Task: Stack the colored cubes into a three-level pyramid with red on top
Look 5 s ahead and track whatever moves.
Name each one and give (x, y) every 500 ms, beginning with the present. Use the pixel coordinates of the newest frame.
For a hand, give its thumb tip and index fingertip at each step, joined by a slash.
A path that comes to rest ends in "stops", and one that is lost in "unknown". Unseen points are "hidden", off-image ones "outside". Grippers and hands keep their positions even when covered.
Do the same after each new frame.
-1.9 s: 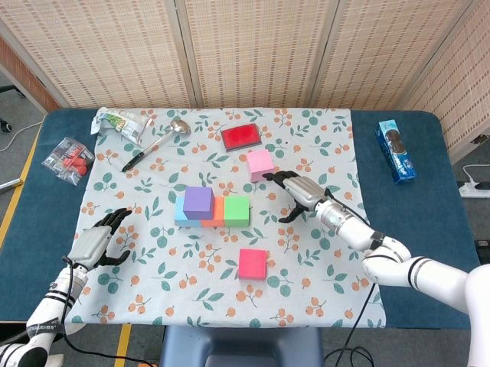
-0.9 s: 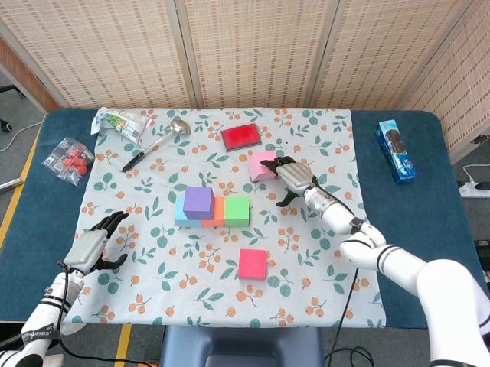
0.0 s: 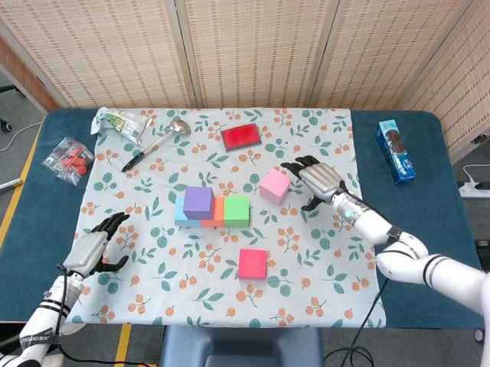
pink cube: (274, 187) (274, 187) (278, 192) (284, 202) (289, 211) (290, 212) (290, 212) (286, 211) (276, 203) (259, 195) (239, 200)
left robot hand: (127, 256)/(129, 216) (119, 258)/(119, 217) (119, 259)/(119, 218) (119, 260)/(119, 218) (119, 261)/(120, 220) (120, 262)/(120, 221) (118, 261)/(117, 220) (116, 260)/(115, 219) (112, 258)/(115, 217) (102, 254)/(107, 213) (94, 256)/(96, 216)
right robot hand: (302, 208)/(281, 164) (287, 199)/(259, 164) (289, 204)/(268, 173) (292, 213)/(277, 180) (299, 223)/(280, 184) (306, 222)/(280, 190) (309, 222)/(282, 196) (300, 219)/(275, 196) (288, 211)/(268, 186) (269, 207)/(253, 177) (249, 213)/(232, 181)

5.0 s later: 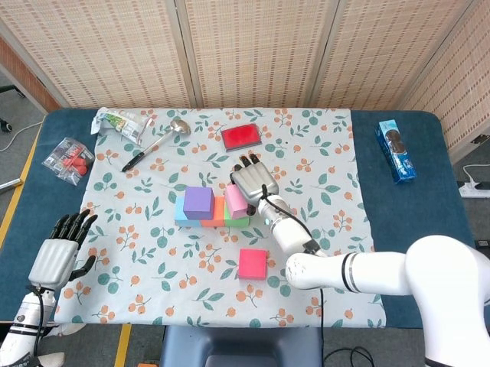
pink cube: (239, 200) (231, 203) (227, 200) (226, 201) (226, 202) (226, 202) (226, 201) (226, 201) (225, 201) stops
left robot hand: (94, 256)/(96, 216) (95, 263)/(98, 222) (93, 266)/(96, 226) (91, 268)/(94, 227) (90, 269)/(91, 227) (87, 268)/(89, 227) stops
right robot hand: (249, 213)/(232, 181) (239, 216)/(227, 175) (234, 214)/(225, 172) (232, 215)/(222, 173) (231, 216)/(216, 173) (234, 217)/(213, 176) (236, 218)/(215, 182) (236, 216)/(217, 184) (234, 215)/(216, 183) (231, 218)/(214, 184) (229, 218)/(213, 184)

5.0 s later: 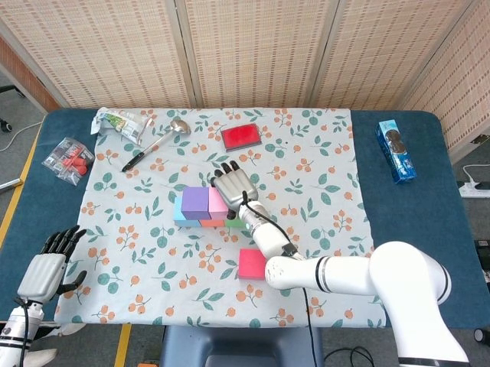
red cube: (252, 264) (252, 264) (252, 264) (252, 264) (252, 264) (252, 264) (252, 264) (252, 264) (252, 264) (253, 262) (244, 251)
right robot hand: (229, 218)/(213, 184) (229, 218)/(212, 183) (229, 218)/(209, 176) (238, 217)/(216, 168) (264, 225)/(242, 177) (280, 262)/(256, 220) (269, 284)/(243, 242) (259, 283)/(236, 245) (259, 282)/(237, 247) (260, 280)/(239, 246) (252, 269)/(227, 234)

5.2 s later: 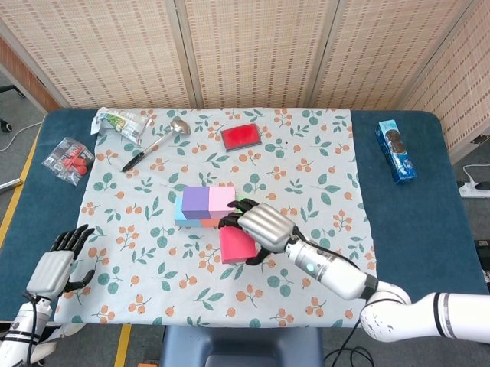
red cube: (237, 245) (218, 207) (205, 188) stops
right robot hand: (247, 262)/(219, 226) (227, 223)/(201, 188) (213, 203)/(190, 169) (213, 206)/(190, 173) (211, 206)/(188, 174) (212, 206)/(191, 172) stops

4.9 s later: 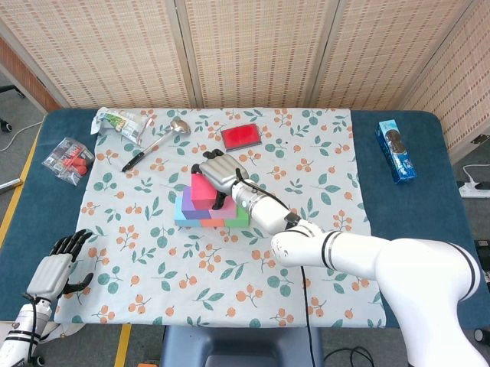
left robot hand: (92, 274)/(92, 233) (97, 270)/(97, 229) (113, 256)/(118, 216) (131, 253)/(139, 216) (141, 255)/(152, 219) (152, 252)/(163, 216) (161, 250)/(173, 216) (165, 249)/(175, 215) (166, 249)/(176, 215) (164, 250)/(175, 216) (148, 247)/(159, 212)
right robot hand: (213, 208)/(192, 173) (221, 206)/(196, 158) (264, 201)/(245, 149) (302, 222)/(287, 174) (276, 240)/(268, 200) (264, 243)/(258, 204) (260, 245)/(253, 206) (257, 245)/(251, 206) (255, 245)/(251, 206) (257, 244)/(252, 206) (273, 237)/(265, 196)

